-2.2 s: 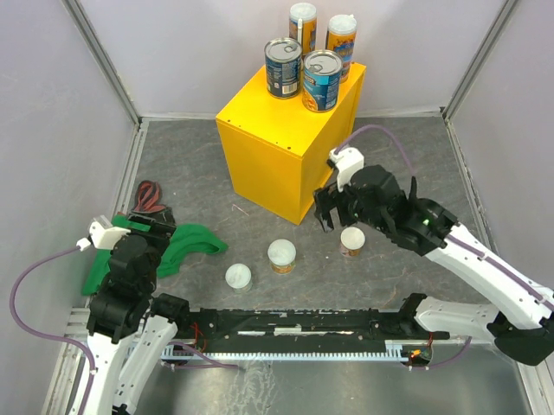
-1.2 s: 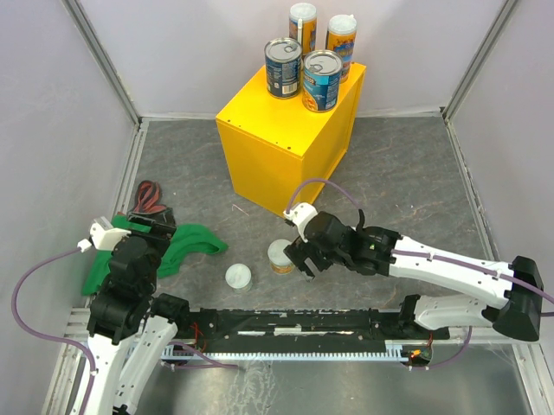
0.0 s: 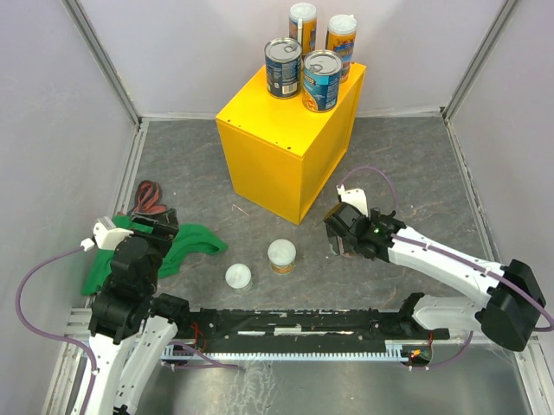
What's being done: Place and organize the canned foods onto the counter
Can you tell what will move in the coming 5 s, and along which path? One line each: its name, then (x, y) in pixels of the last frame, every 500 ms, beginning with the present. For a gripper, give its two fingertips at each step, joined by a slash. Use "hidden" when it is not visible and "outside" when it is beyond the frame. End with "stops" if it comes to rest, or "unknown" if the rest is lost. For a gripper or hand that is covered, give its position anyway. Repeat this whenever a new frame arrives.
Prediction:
small orange can with white lid: (351, 241) (351, 241) (351, 241) (349, 239) (349, 235) hidden (345, 161) (320, 137) (293, 118) (280, 115) (274, 114)
robot's right gripper: (339, 245)/(370, 240) (336, 243)/(366, 239) (336, 242)/(365, 239) (339, 242)/(362, 239) (338, 228)/(361, 223) (342, 199)/(367, 193) (339, 163)/(367, 154) (314, 139)/(341, 128) (286, 119)/(313, 106) (269, 118)/(294, 104) (263, 115)/(288, 102)

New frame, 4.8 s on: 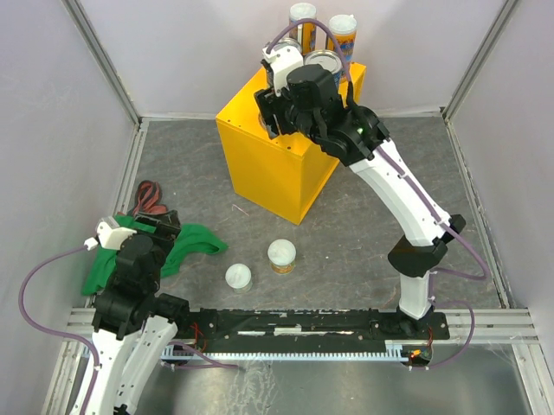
small orange can with white lid: (274, 115) (274, 112) (274, 111) (270, 107) (262, 101) stops
robot's right gripper: (265, 117)/(290, 104) (259, 113)/(287, 98) (259, 110)/(287, 96) (257, 107)/(281, 96) (250, 101)/(274, 90) (248, 101)/(272, 89) (246, 102)/(271, 90) (245, 108)/(274, 93) (250, 102)/(279, 87) (258, 120)/(288, 102) (253, 190)/(278, 164)

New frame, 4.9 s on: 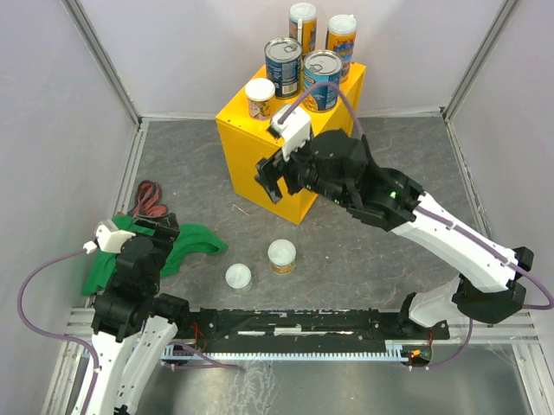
robot's right gripper: (256, 176)/(282, 151) (258, 248)/(275, 221) (250, 278)/(262, 251) (248, 300)/(256, 272) (244, 301)/(252, 274) (239, 299)/(247, 271) (235, 295)/(244, 268) (234, 292)/(242, 269) (234, 290)/(241, 269) (235, 281)/(243, 258) (215, 238)/(226, 211)

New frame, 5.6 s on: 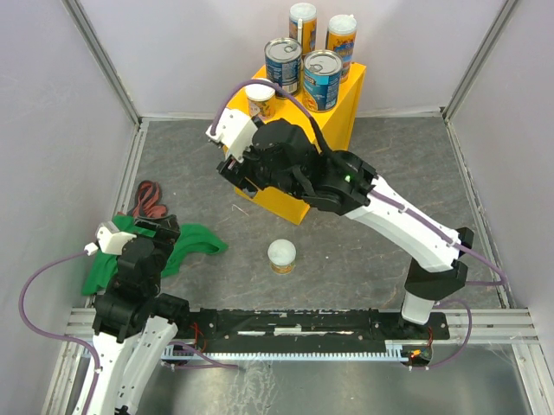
small pale green can with white lid: hidden hidden hidden hidden hidden (295, 126) (295, 127) (294, 127) (292, 121) (284, 114) (277, 109)
robot's right gripper: (235, 172)/(253, 146) (268, 134)/(292, 112) (279, 124)/(304, 105) (283, 123)/(309, 105) (283, 125)/(308, 107) (282, 128)/(307, 111) (281, 129)/(309, 110) (281, 127)/(308, 109) (279, 121)/(305, 105) (267, 110)/(292, 96) (262, 107)/(287, 93)

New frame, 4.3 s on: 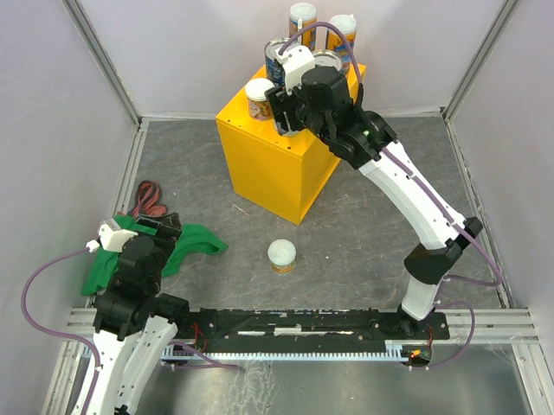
small pale green can with white lid: (287, 116) (277, 110) stops
robot's right gripper: (273, 114)/(299, 99) (263, 108)/(287, 94) (264, 107)/(289, 92) (266, 124)/(294, 105) (268, 127)/(298, 107) (283, 141)/(314, 121) (289, 209)/(315, 184) (296, 261)/(318, 238) (288, 275)/(308, 252) (277, 272)/(296, 250) (274, 265)/(290, 248)

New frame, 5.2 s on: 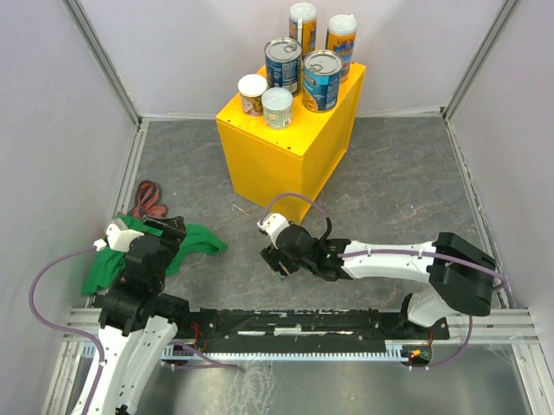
small yellow can with white lid: (281, 257) (273, 233) (265, 204) (264, 167) (277, 144) (291, 131) (301, 124) (304, 122) stops
robot's right gripper: (274, 265)/(290, 247) (275, 258)/(292, 237) (258, 211)/(278, 187) (256, 172)/(280, 147) (273, 141)/(301, 119) (283, 126)/(311, 108) (288, 118)/(317, 102) (291, 116)/(321, 104) (291, 115)/(320, 104) (288, 110)/(320, 98) (288, 106)/(320, 94)

